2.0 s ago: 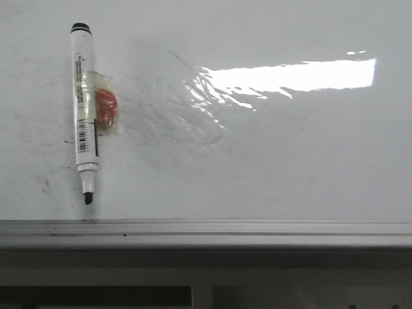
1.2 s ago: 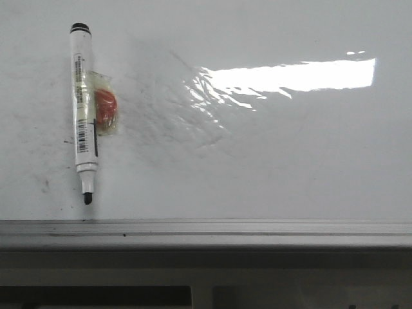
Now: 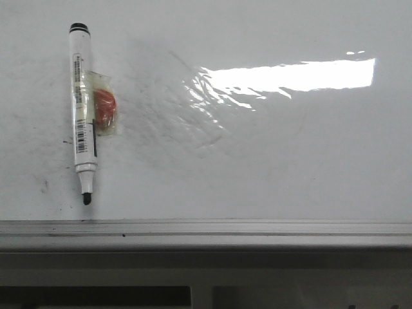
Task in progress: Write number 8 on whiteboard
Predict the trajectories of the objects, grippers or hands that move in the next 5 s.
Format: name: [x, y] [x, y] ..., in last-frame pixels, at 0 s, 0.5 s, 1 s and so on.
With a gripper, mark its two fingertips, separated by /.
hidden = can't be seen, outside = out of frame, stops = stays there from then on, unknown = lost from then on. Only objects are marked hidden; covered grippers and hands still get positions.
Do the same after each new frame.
white marker with taped red magnet: [86, 112] [86, 112] [86, 112] [86, 112] [86, 112] [86, 112] [86, 112] [86, 112] [108, 110] [154, 131] [196, 105]
left gripper: outside outside outside outside outside [31, 95]/[26, 95] [109, 120]/[95, 119] [108, 139]/[95, 136] [115, 148]/[102, 144] [145, 183]/[132, 166] [178, 169]/[161, 146]
right gripper: outside outside outside outside outside outside outside outside outside [409, 74]/[411, 87] [237, 29]/[287, 42]

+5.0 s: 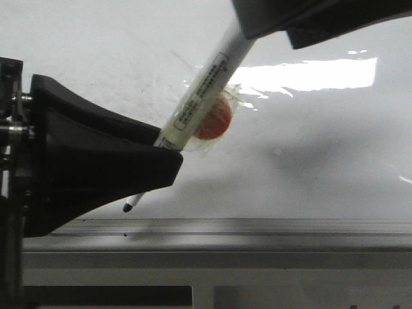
white marker with taped red magnet: [196, 105] [196, 106] [198, 102] [222, 51] [246, 0] [279, 3] [243, 0] [217, 1] [175, 14] [136, 38] [131, 50]
left gripper: [178, 169]/[161, 145] [178, 171]/[161, 146] [178, 167]/[165, 147] [127, 111]/[114, 95] [77, 55]/[63, 44] [77, 55]/[63, 44] [77, 55]/[63, 44] [107, 74]/[85, 56] [135, 96]/[108, 72] [145, 109]/[122, 85] [138, 100]/[119, 84]
right gripper: [242, 24]/[291, 39] [177, 78]/[233, 85] [176, 72]/[219, 75] outside outside outside outside outside outside [111, 2]/[157, 4] [100, 6]/[155, 13]

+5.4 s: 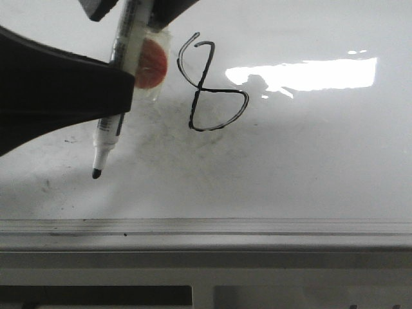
white marker with taped red magnet: [127, 60] [92, 97] [82, 119] [81, 122] stops
left gripper: [132, 93]/[116, 84] [101, 114]/[88, 115] [95, 129]/[82, 132] [96, 129]/[82, 133] [97, 126]/[83, 132] [75, 104]/[65, 110] outside outside outside outside outside
right gripper: [91, 10]/[153, 21] [90, 2]/[153, 9] [95, 0]/[155, 8] [98, 0]/[157, 12] [102, 0]/[160, 5] outside outside outside outside outside outside

